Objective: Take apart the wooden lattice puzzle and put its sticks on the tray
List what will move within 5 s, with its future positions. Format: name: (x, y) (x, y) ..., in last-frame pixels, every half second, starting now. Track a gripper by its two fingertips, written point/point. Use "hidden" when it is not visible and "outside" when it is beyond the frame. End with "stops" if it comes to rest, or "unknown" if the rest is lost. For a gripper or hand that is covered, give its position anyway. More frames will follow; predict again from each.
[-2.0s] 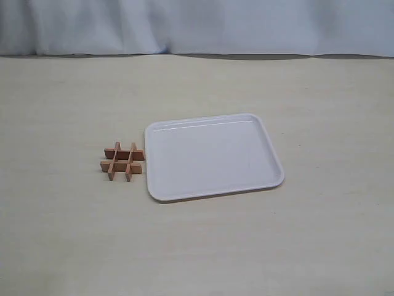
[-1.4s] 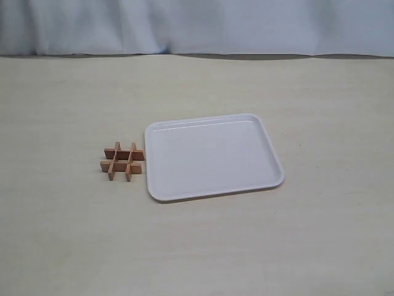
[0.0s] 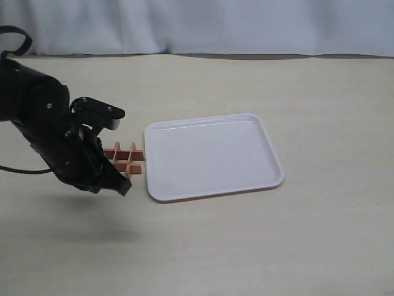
notched wooden stick: (114, 161) (114, 161) hidden hidden (116, 158) (135, 144) (180, 118) (212, 157) stops
robot's left gripper: (98, 189)/(98, 189) (89, 180)/(104, 186) (103, 174)/(123, 179) (101, 169)/(120, 172) (109, 171)/(116, 172) (111, 152)/(114, 153) (169, 132)/(172, 133) (193, 149)/(217, 162) (95, 138)/(124, 155) (119, 169)/(141, 177) (125, 178)/(143, 185)

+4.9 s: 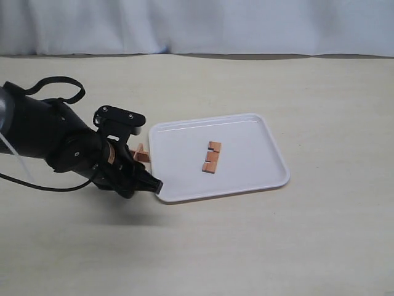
notched wooden stick: (135, 162) (135, 162) (135, 162) (137, 152) (171, 102) (218, 135) (235, 155) (233, 160) stops
robot's left gripper: (123, 179)/(141, 187) (118, 172)/(137, 178) (124, 174)/(132, 176) (126, 164)/(129, 165) (167, 122)/(169, 122) (232, 156)/(234, 157) (210, 153)/(238, 166) (110, 108)/(141, 129) (111, 151)/(131, 176) (122, 157)/(138, 182) (117, 155)/(132, 179)

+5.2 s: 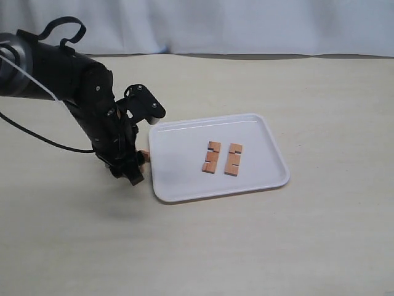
notched wooden stick: (124, 165) (124, 165) (125, 173) (124, 175) (124, 174) (127, 173) (128, 149) (192, 146) (190, 158) stops
robot's left gripper: (120, 153)/(135, 178) (122, 155)/(135, 178) (126, 166)/(136, 183) (120, 170)/(132, 191) (109, 167)/(129, 195) (110, 175)/(121, 187) (109, 157)/(118, 167) (181, 153)/(195, 159) (174, 154)/(199, 165) (136, 123)/(160, 141) (130, 130)/(142, 155)

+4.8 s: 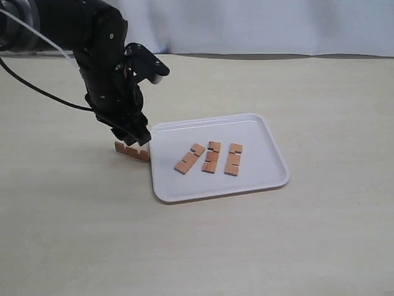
notched wooden stick: (132, 152) (132, 152) (132, 152) (132, 152) (132, 151) (150, 143) (228, 128) (253, 154) (253, 156) stops
robot's left gripper: (117, 121)/(135, 144) (124, 135)/(132, 160) (129, 140)/(133, 165) (135, 138)/(140, 162) (134, 151)/(135, 156) (150, 135)/(150, 135) (242, 136)/(242, 136) (254, 138)/(272, 147) (190, 100)/(193, 101) (22, 132)/(22, 132) outside

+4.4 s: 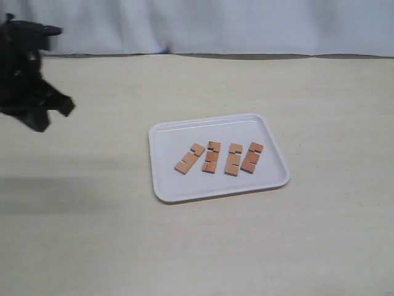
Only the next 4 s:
robot's left gripper: (48, 126)/(48, 126) outside outside outside outside outside outside stops

